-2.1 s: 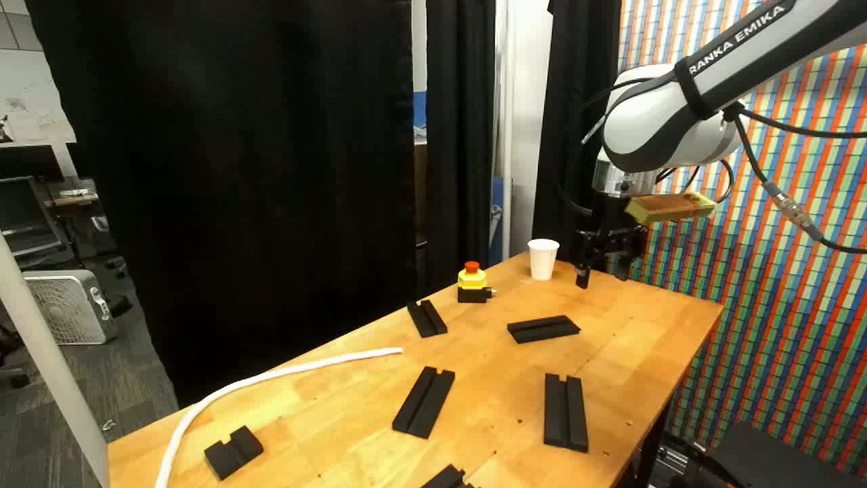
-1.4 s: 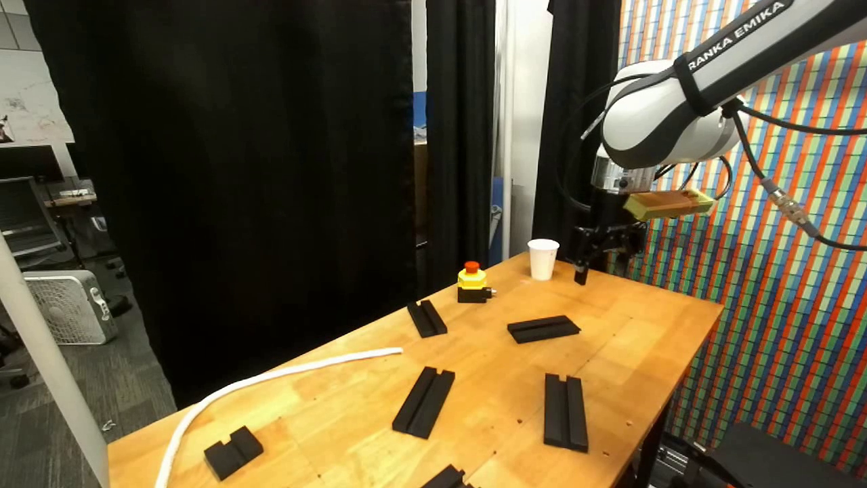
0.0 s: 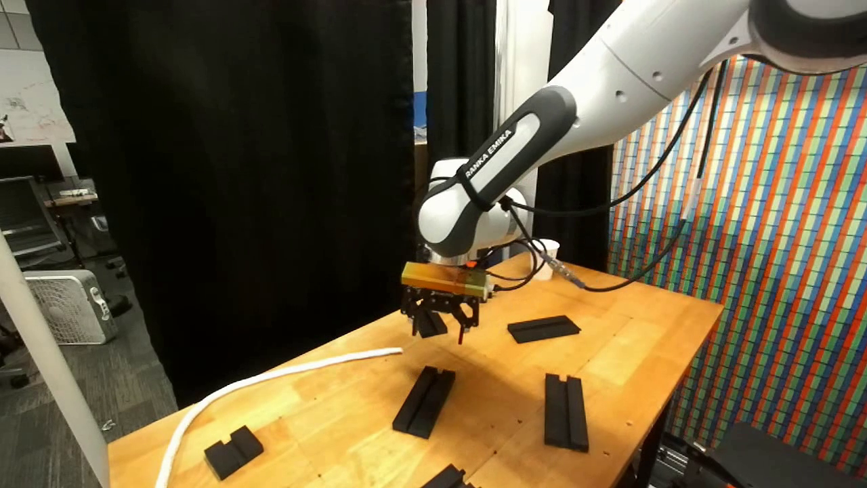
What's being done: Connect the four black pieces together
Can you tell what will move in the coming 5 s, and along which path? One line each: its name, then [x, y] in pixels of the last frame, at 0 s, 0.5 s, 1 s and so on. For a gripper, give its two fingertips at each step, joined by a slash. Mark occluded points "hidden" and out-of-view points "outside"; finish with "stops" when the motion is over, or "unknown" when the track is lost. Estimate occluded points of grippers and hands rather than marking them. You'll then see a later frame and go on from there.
black grooved track piece: [424, 401] [424, 401] [424, 401] [428, 401] [432, 401] [435, 401] [435, 401] [435, 401] [410, 406] [357, 419] [322, 437]
gripper: [460, 341]/[418, 334] [433, 352]/[390, 346] [425, 378]/[383, 369] [438, 400]/[396, 391] [450, 400]/[406, 392] [453, 384]/[408, 380] [460, 388]/[414, 387] [462, 391]/[417, 390] [442, 392]/[409, 387] [387, 416]/[360, 400] [351, 439]/[335, 414]

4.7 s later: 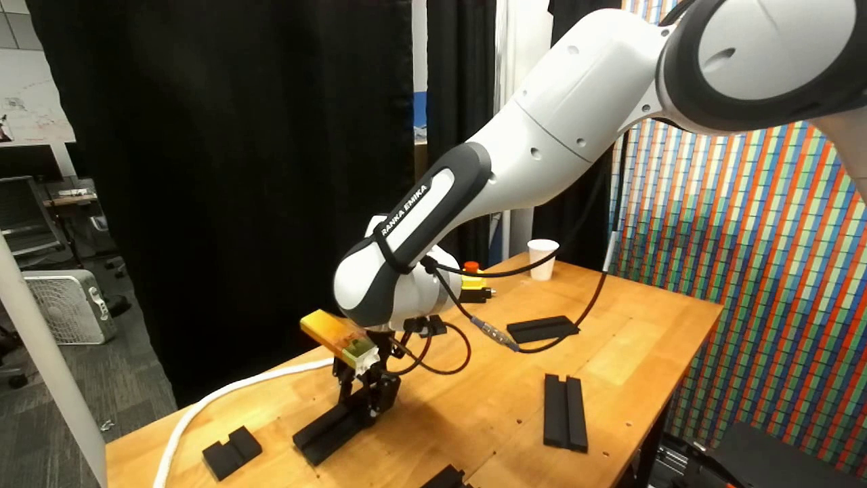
black grooved track piece: [336, 426] [316, 443] [316, 452] [322, 459] [337, 468] [346, 471] [352, 472] [355, 473] [355, 473] [359, 475] [366, 473]
gripper: [371, 423]/[347, 404] [345, 445]/[330, 419] [345, 449]/[331, 420] [355, 464]/[339, 432] [374, 476]/[354, 444] outside/[364, 447] [398, 483]/[361, 445] [400, 474]/[362, 437] outside/[368, 463] outside/[385, 487] outside/[394, 484]

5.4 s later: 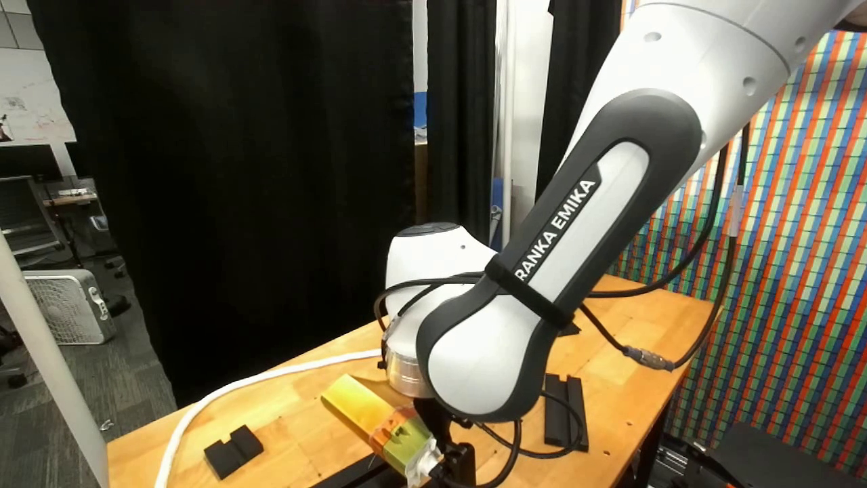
black grooved track piece: hidden hidden hidden hidden hidden [433, 487] [442, 482] [459, 474] [487, 423] [471, 413] [452, 423]
gripper: outside/[397, 468] outside/[405, 474] outside/[413, 481] outside/[411, 485] outside outside outside/[433, 475] [497, 484]/[461, 458] [526, 420]/[491, 402] [502, 401]/[471, 386] [481, 432]/[453, 413]

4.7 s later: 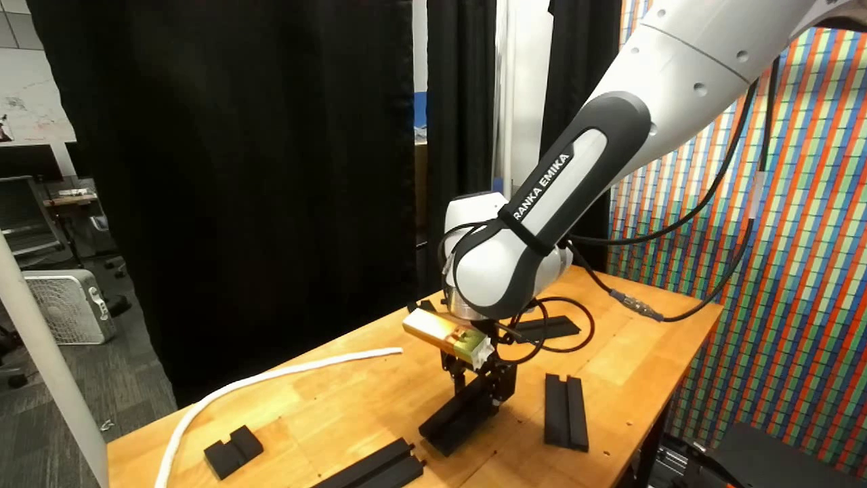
black grooved track piece: [461, 415] [448, 428] [444, 432] [448, 426] [446, 425] [442, 428] [437, 430] stops
gripper: [493, 411]/[463, 395] [478, 436]/[451, 416] [477, 434]/[451, 413] [484, 423]/[457, 404] [477, 420]/[451, 401] [475, 415]/[448, 396] [469, 422]/[442, 402] [466, 430]/[439, 408] [470, 432]/[443, 410] stops

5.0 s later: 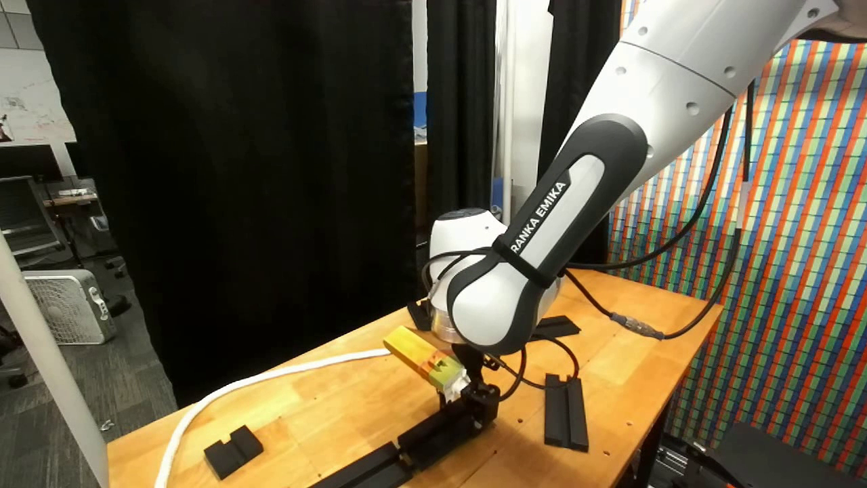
gripper: [474, 432]/[447, 410] [470, 432]/[444, 409] [467, 433]/[441, 410] [465, 437]/[439, 414] [464, 440]/[438, 416] [465, 443]/[439, 419] [464, 442]/[437, 419] [456, 443]/[430, 420] [456, 444]/[424, 415] [471, 412]/[432, 388] [527, 395]/[477, 382]

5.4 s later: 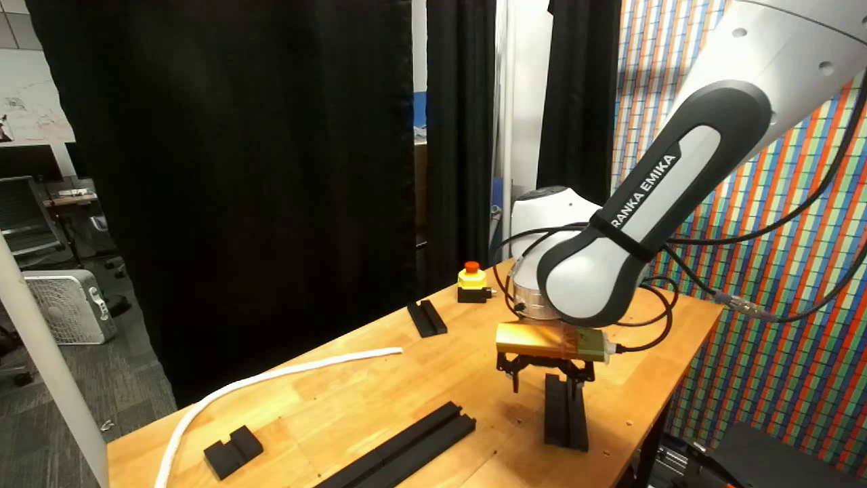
black grooved track piece: [565, 412] [565, 412] [565, 412] [565, 412] [548, 408] [531, 404] [509, 398] [486, 394] [480, 395] [485, 392] [489, 388]
gripper: [571, 395]/[518, 389] [591, 388]/[541, 386] [590, 392]/[542, 389] [586, 401]/[538, 394] [577, 403]/[539, 397] [560, 407]/[522, 397] [538, 396]/[503, 381] [515, 396]/[484, 379] [511, 397]/[483, 379] [517, 393]/[489, 376] [522, 387]/[494, 371]

